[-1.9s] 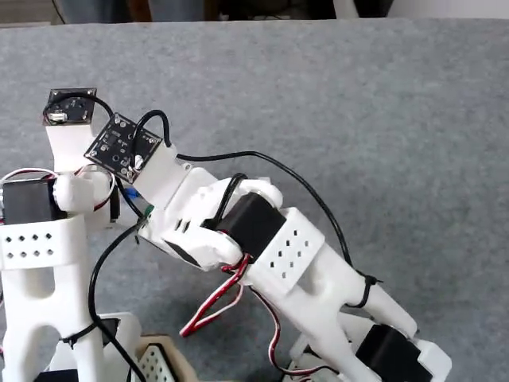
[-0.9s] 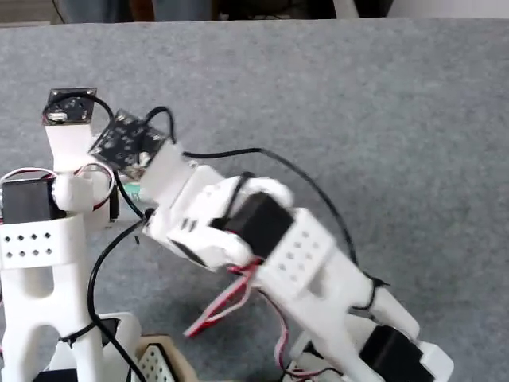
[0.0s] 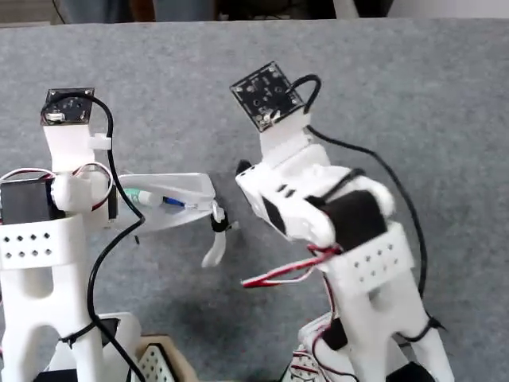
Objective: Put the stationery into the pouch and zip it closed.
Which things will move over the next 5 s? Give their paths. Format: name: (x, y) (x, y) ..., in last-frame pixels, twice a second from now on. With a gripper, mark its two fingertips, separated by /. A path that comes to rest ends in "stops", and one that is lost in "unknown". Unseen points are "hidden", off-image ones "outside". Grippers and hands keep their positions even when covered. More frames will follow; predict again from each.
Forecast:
translucent mesh zipper pouch: (161, 201) (161, 201) (161, 201) (161, 201) (161, 201) (161, 201) (161, 201) (161, 201) (161, 201) (165, 201) (179, 209)
small lilac case with barcode: hidden (266, 198) (266, 198) (266, 198) (266, 198) (267, 197) (269, 181) (265, 140) (239, 98) (227, 111) (228, 156)
left gripper: (105, 202)/(112, 202) (105, 202)/(112, 202) (105, 202)/(112, 202) (105, 202)/(112, 202) (105, 202)/(112, 202) (105, 202)/(112, 202) (105, 202)/(112, 202) (105, 202)/(112, 202) (105, 202)/(112, 202) (109, 201)/(116, 201) (123, 203)/(130, 204)
right gripper: (242, 162)/(269, 150) (256, 174)/(282, 166) (254, 182)/(281, 174) (253, 189)/(280, 182) (253, 189)/(278, 185) (257, 189)/(274, 185) (257, 171)/(274, 167) (253, 131)/(271, 127) (220, 96)/(242, 84) (205, 112)/(227, 93) (207, 157)/(226, 136)

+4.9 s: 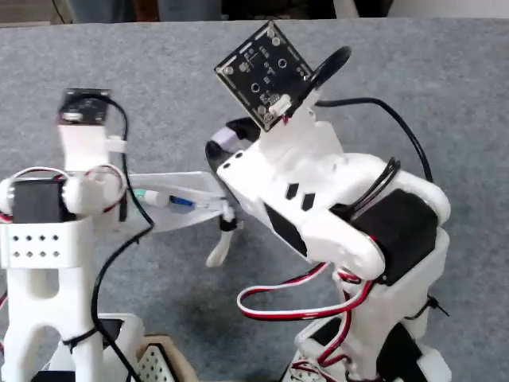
translucent mesh zipper pouch: (169, 201) (216, 241) (212, 234) (207, 228) (208, 224) (209, 222) (207, 220) (194, 211) (183, 205) (174, 199) (172, 197)
green and white glue stick: (147, 197) hidden hidden hidden (187, 209) (188, 208) (186, 209) (169, 201) (160, 198) (157, 196) (156, 196)
small lilac case with barcode: (231, 145) (215, 199) (199, 203) (184, 207) (189, 213) hidden (191, 228) (176, 214) (168, 207) (162, 200) (161, 199)
blue pen: (160, 197) hidden hidden hidden hidden hidden (199, 219) (185, 209) (176, 204) (169, 200) (168, 199)
white pen: (169, 189) hidden hidden hidden hidden hidden (207, 213) hidden hidden hidden hidden
left gripper: (115, 201)/(122, 201) (156, 214)/(162, 216) (151, 209)/(157, 211) (146, 204)/(152, 206) (149, 203)/(155, 204) (150, 202)/(157, 204) (147, 201)/(153, 203) (136, 197)/(143, 198) (127, 196)/(134, 197) (115, 193)/(122, 192) (113, 192)/(120, 191)
right gripper: (211, 145)/(230, 124) (192, 206)/(208, 181) (177, 207)/(192, 184) (163, 208)/(175, 187) (169, 215)/(181, 193) (184, 215)/(204, 179) (200, 223)/(228, 170) (221, 244)/(243, 198) (221, 250)/(243, 216) (214, 251)/(237, 225) (217, 244)/(230, 231)

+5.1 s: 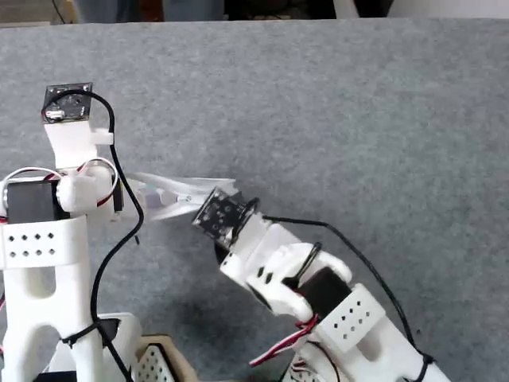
translucent mesh zipper pouch: (172, 197) (170, 192) (169, 187) (171, 243) (179, 224) (188, 205) (205, 194) (220, 186) (287, 162) (320, 163) (313, 190)
green and white glue stick: (156, 196) (159, 193) (162, 190) (163, 222) (174, 212) (185, 202) (197, 197) (208, 196) (266, 173) (297, 179) (302, 196)
small lilac case with barcode: (161, 199) (161, 194) (161, 189) (169, 215) (178, 207) (187, 198) (198, 193) (206, 189) (261, 164) (287, 171) (289, 187)
blue pen: (168, 199) (169, 197) (171, 194) (177, 227) (186, 218) (195, 209) (206, 205) (213, 205) (267, 185) (301, 189) (303, 203)
white pen: hidden hidden hidden (177, 212) hidden hidden hidden (221, 216) (270, 194) (302, 198) hidden
left gripper: (113, 192)/(120, 191) (110, 180)/(125, 177) (106, 169)/(130, 162) (99, 168)/(177, 160) (108, 180)/(187, 173) (117, 192)/(198, 187) (121, 197)/(203, 192) (146, 202)/(227, 210) (164, 202)/(244, 218) (174, 202)/(253, 226) (177, 203)/(255, 228)
right gripper: (218, 242)/(228, 232) (223, 217)/(232, 204) (228, 193)/(236, 177) (228, 175)/(237, 166) (244, 143)/(254, 134) (261, 111)/(270, 103) (279, 72)/(289, 64) (325, 23)/(338, 18) outside (427, 0)/(444, 0) (340, 36)/(353, 17)

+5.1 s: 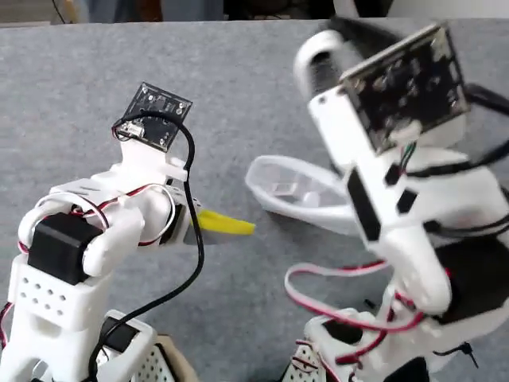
translucent mesh zipper pouch: (310, 196) (299, 194) (287, 192) (275, 189) (289, 188) (292, 188) (292, 188) (281, 180) (250, 150) (283, 134) (262, 138)
green and white glue stick: (302, 199) hidden hidden hidden hidden hidden hidden hidden (254, 162) (274, 159) (256, 167)
small lilac case with barcode: (289, 189) hidden hidden hidden hidden hidden hidden hidden (259, 158) (287, 161) (263, 164)
blue pen: (303, 206) hidden hidden hidden hidden hidden hidden hidden (241, 162) (270, 152) (251, 158)
white pen: hidden hidden hidden hidden hidden hidden hidden hidden (229, 168) (260, 156) (242, 162)
left gripper: (177, 203)/(255, 228) (176, 191)/(255, 215) (176, 179)/(254, 202) (175, 167)/(253, 189) (224, 220)/(294, 261) (256, 197)/(337, 228) (250, 192)/(332, 210) (223, 175)/(305, 177) (178, 169)/(253, 174) (166, 162)/(236, 168) (153, 151)/(224, 153)
right gripper: (318, 45)/(331, 21) (314, 32)/(327, 14) (309, 18)/(322, 7) (305, 5)/(318, 0) (315, 0)/(330, 0) (315, 0)/(330, 0) (315, 0)/(330, 0) (315, 0)/(330, 0) (316, 0)/(331, 0) (314, 0)/(328, 0) (286, 11)/(298, 0)

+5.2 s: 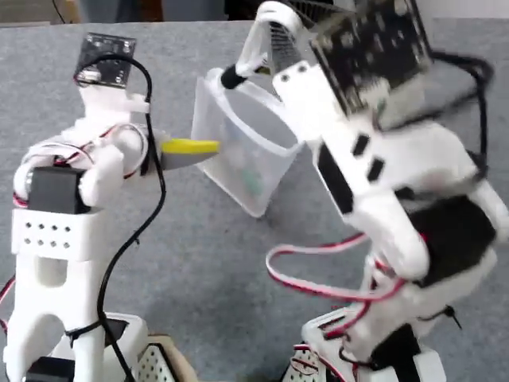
translucent mesh zipper pouch: (247, 141) (232, 158) (221, 166) (215, 166) (217, 168) (219, 167) (215, 166) (215, 180) (216, 192) (217, 190) (219, 181)
green and white glue stick: (245, 172) (237, 180) (232, 186) (229, 187) (231, 189) (231, 189) (229, 189) (227, 197) (226, 205) (226, 204) (227, 200)
small lilac case with barcode: (247, 166) (241, 173) (235, 180) (231, 183) (231, 184) (231, 185) (228, 184) (230, 186) (234, 194) (233, 193) (231, 190)
blue pen: (237, 163) (224, 174) (220, 184) (217, 188) (218, 190) (218, 191) (217, 190) (214, 190) (214, 197) (215, 198) (218, 199)
white pen: (229, 167) (216, 179) (211, 189) (210, 192) (211, 195) (212, 197) (212, 197) hidden hidden hidden (216, 206)
left gripper: (147, 146)/(219, 146) (108, 143)/(179, 131) (118, 152)/(183, 155) (142, 155)/(202, 170) (145, 160)/(191, 175) (147, 160)/(182, 171) (144, 154)/(188, 168) (141, 169)/(185, 189) (146, 186)/(191, 220) (155, 189)/(183, 214) (166, 191)/(175, 199)
right gripper: (273, 16)/(283, 0) (281, 46)/(291, 30) (278, 61)/(287, 46) (278, 78)/(288, 63) (281, 84)/(290, 69) (282, 90)/(292, 75) (282, 100)/(291, 86) (269, 120)/(278, 102) (266, 127)/(274, 108) stops

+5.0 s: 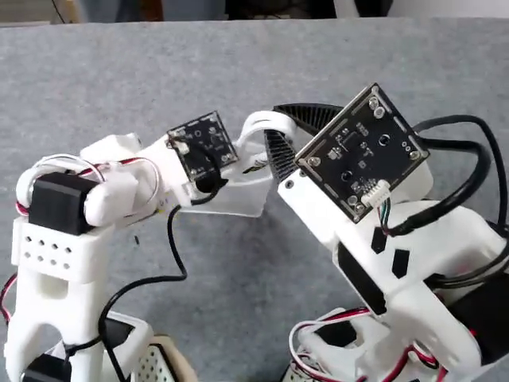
translucent mesh zipper pouch: (219, 181) (219, 176) (225, 173) (230, 171) (275, 188) (329, 203) (309, 219) (286, 226) (279, 218) (275, 212) (274, 207)
green and white glue stick: (227, 200) (228, 198) (230, 196) (232, 195) (232, 195) (301, 198) (290, 213) (278, 228) (270, 234) (264, 233) hidden
small lilac case with barcode: (231, 190) (231, 188) (233, 187) (234, 187) (235, 186) (301, 190) (287, 206) (273, 221) (265, 227) (261, 228) hidden
blue pen: (218, 199) (219, 198) (222, 197) (224, 196) (225, 196) (305, 197) (291, 212) (275, 229) (264, 237) (255, 237) hidden
white pen: (216, 206) (218, 205) (220, 205) (221, 204) (222, 203) (310, 210) hidden hidden hidden hidden hidden
left gripper: (166, 191)/(175, 199) (170, 191)/(176, 197) (173, 191)/(179, 197) (172, 184)/(178, 189) (155, 180)/(162, 185) (142, 181)/(149, 188) (148, 167)/(166, 177) (167, 166)/(192, 181) (192, 177)/(220, 197) (206, 181)/(249, 211) (221, 199)/(277, 239)
right gripper: (266, 127)/(274, 108) (272, 123)/(280, 105) (316, 96)/(329, 81) (358, 87)/(372, 73) (420, 84)/(438, 72) (436, 81)/(455, 68) (367, 79)/(382, 64) (323, 63)/(334, 46) (307, 36)/(318, 20) (292, 12)/(304, 0) (293, 0)/(306, 0)

